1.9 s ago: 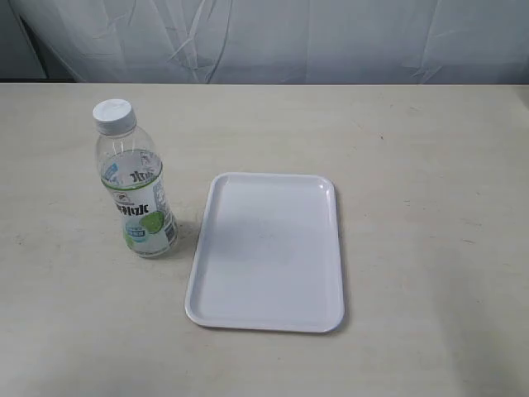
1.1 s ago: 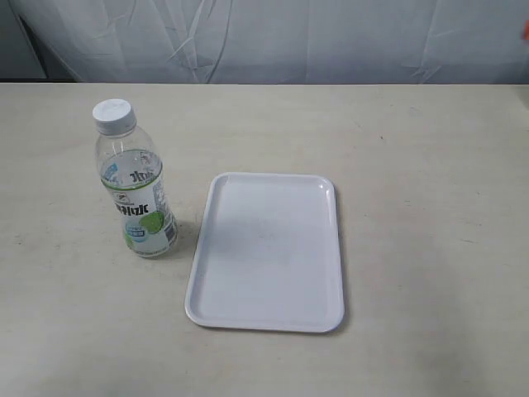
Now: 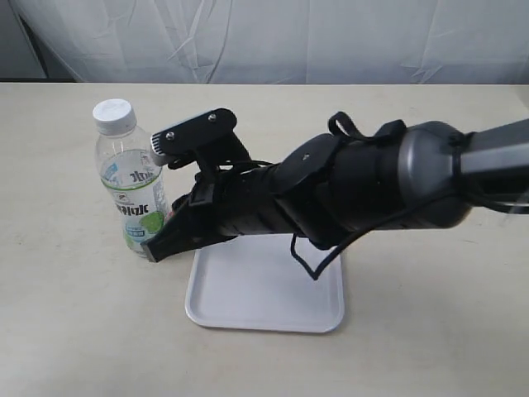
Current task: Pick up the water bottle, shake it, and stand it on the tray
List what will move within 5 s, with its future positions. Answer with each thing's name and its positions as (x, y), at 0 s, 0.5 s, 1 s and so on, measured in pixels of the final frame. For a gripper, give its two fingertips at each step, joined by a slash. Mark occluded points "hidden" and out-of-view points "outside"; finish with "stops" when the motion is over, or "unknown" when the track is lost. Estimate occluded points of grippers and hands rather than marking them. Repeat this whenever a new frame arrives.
clear water bottle with white cap: (136, 182) (136, 182) (136, 182) (135, 180) (189, 120) (195, 107) (199, 126) (225, 138) (229, 137) (235, 114) (237, 82)
robot's right gripper: (177, 220)/(197, 206) (132, 231)/(200, 186) (105, 204)/(174, 159) (97, 209)/(162, 165) (82, 192)/(130, 162) (192, 120)/(246, 100) (188, 132)/(242, 104) (189, 106)/(251, 80) (193, 166)/(249, 137) (188, 121)/(252, 89) (212, 115)/(277, 82)

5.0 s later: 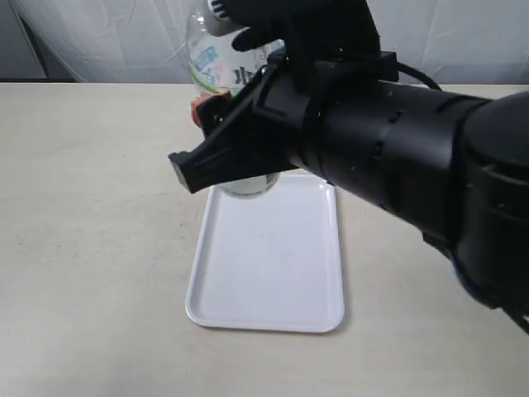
clear water bottle with white cap: (237, 82) (230, 118) (294, 86) (311, 82) (308, 87) (304, 90) (292, 133) (283, 167) stops
robot's right gripper: (212, 115)/(277, 82) (238, 144)/(296, 107) (249, 127)/(309, 91) (252, 138)/(313, 112) (291, 109)/(357, 84) (279, 117)/(342, 98) (260, 154)/(307, 137) (257, 181)/(300, 164) (252, 193)/(306, 175) (267, 221)/(306, 208) (309, 264)/(309, 264)

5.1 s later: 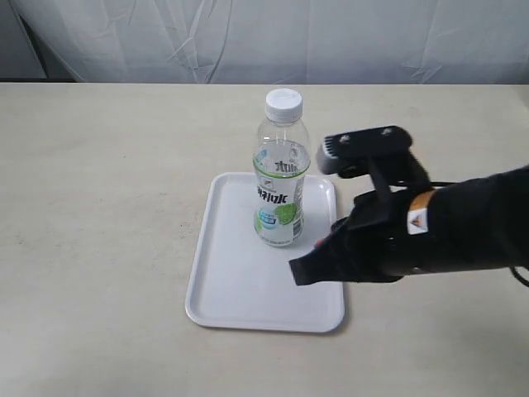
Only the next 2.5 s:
robot's right gripper: (319, 255)/(319, 255) (491, 266)/(491, 266) outside outside outside outside

